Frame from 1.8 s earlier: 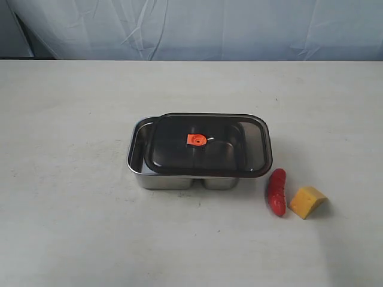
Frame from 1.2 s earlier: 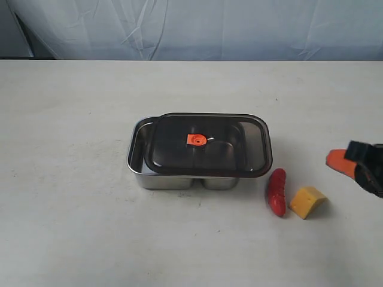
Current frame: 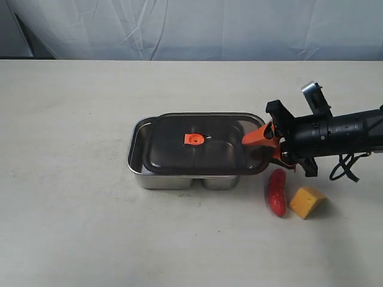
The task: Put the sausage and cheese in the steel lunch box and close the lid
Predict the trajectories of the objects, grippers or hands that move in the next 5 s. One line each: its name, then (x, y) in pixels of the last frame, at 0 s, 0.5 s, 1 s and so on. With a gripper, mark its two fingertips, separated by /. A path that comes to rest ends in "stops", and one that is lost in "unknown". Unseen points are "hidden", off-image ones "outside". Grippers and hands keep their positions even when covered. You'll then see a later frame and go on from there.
translucent lid with orange valve: (206, 144) (191, 138) (189, 103) (254, 120) (318, 137) (382, 154) (366, 160) (354, 166) stops
red sausage: (276, 192) (276, 192) (276, 192) (276, 192) (276, 192) (276, 192) (276, 192) (278, 193) (270, 188) (208, 152) (178, 148)
robot's right gripper: (242, 140)/(252, 155) (233, 129)/(235, 136) (234, 92)/(236, 98) (322, 60)/(331, 59) outside (334, 162)/(344, 158) (263, 174)/(296, 170) (258, 185)/(290, 179) (265, 185)/(282, 182) (208, 123)/(225, 120) (165, 144)/(180, 139)

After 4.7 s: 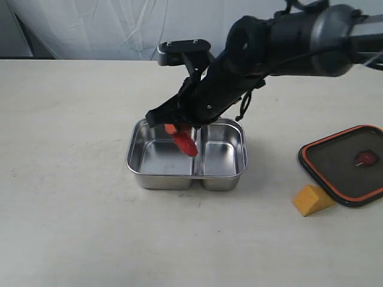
red sausage: (183, 138) (174, 155) stops
yellow cheese wedge: (312, 200) (312, 200) (312, 200) (312, 200) (313, 200) (314, 201) (314, 202) (296, 187) (266, 161) (222, 139) hidden
robot's right gripper: (168, 127)/(183, 123) (160, 140)/(182, 132) (265, 138)/(274, 131) (296, 183)/(314, 166) (301, 208)/(316, 171) (305, 218)/(311, 179) (306, 222)/(310, 191) (305, 220)/(310, 191) (275, 181)/(288, 156) (203, 139)/(222, 123) (198, 146)/(218, 135)

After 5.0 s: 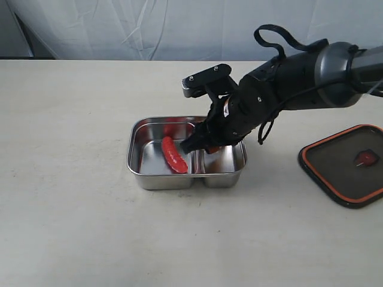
translucent lid with orange valve: (355, 165) (355, 165) (354, 166) (353, 166) (352, 167) (347, 120) (310, 101) (206, 106) (87, 114) (43, 119) (42, 112)
robot's left gripper: outside outside outside outside outside outside outside outside outside outside/(10, 170) outside/(14, 173)
robot's right gripper: (198, 146)/(218, 135) (202, 131)/(230, 119) (294, 120)/(310, 115) (290, 164)/(316, 159) (299, 162)/(301, 162) (296, 110)/(298, 109) (264, 68)/(266, 67) (185, 71)/(188, 71) (42, 107)/(46, 107) outside outside

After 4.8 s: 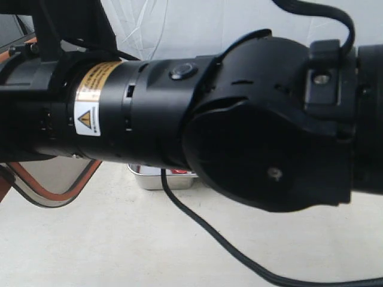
translucent lid with orange valve: (42, 118) (43, 102) (27, 103) (20, 77) (13, 51) (11, 54) (17, 99) (26, 128) (37, 153) (44, 177) (59, 161)
robot's left gripper: outside/(11, 171) outside/(19, 179) (4, 165)/(23, 188) outside/(1, 164) outside outside outside outside outside outside outside
robot's right gripper: outside outside outside outside outside/(48, 127) (123, 77)/(164, 80) (112, 107)/(140, 122) (115, 90)/(133, 113) (100, 97)/(110, 111) (108, 114)/(119, 124) (107, 102)/(114, 110)

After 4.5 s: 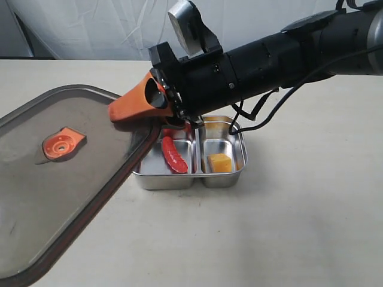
translucent lid with orange valve: (43, 178) (60, 159) (77, 141) (112, 123) (168, 105) (143, 80) (101, 59) (70, 52) (91, 74) (107, 66) (134, 53)
robot's left gripper: outside outside outside outside outside outside/(24, 180) (32, 114)/(52, 163) (11, 100)/(22, 121) (18, 116)/(25, 133) (32, 142)/(32, 143) (29, 141)/(29, 141)
robot's right gripper: (108, 114)/(119, 124) (107, 100)/(114, 108) (119, 83)/(124, 90) (161, 56)/(165, 64) (206, 67)/(211, 74) (180, 27)/(186, 37) (150, 14)/(157, 26) (101, 29)/(110, 43) (123, 73)/(143, 84) (139, 77)/(148, 81) (156, 58)/(165, 62)

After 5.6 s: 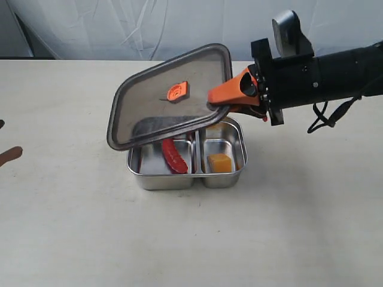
translucent lid with orange valve: (171, 97) (183, 123) (187, 134) (189, 139) (194, 145) (199, 149) (203, 150) (206, 150) stops
steel two-compartment lunch box: (187, 152) (192, 151) (193, 151) (193, 151) (196, 151) (200, 152) (203, 153) stops
red sausage: (174, 155) (178, 154) (180, 154) (180, 154) (183, 155) (186, 156) (190, 158) (192, 158) stops
yellow cheese wedge: (220, 163) (225, 162) (226, 162) (226, 162) (230, 161) (234, 159) (238, 159) (241, 159) stops
robot's left gripper: (6, 122)/(23, 149) (8, 126)/(25, 154) (9, 128)/(25, 155) (10, 129)/(26, 157) (10, 130)/(26, 157) (10, 130)/(26, 157) (11, 131)/(27, 159) (13, 134)/(28, 162) (6, 128)/(28, 171) stops
robot's right gripper: (208, 95)/(211, 100) (219, 123)/(222, 128) (226, 134)/(229, 139) (231, 140)/(236, 145) (241, 153)/(250, 160) (241, 148)/(258, 161) (243, 147)/(261, 159) (245, 147)/(264, 159) (246, 147)/(264, 159) (247, 146)/(266, 157) (261, 146)/(281, 154)

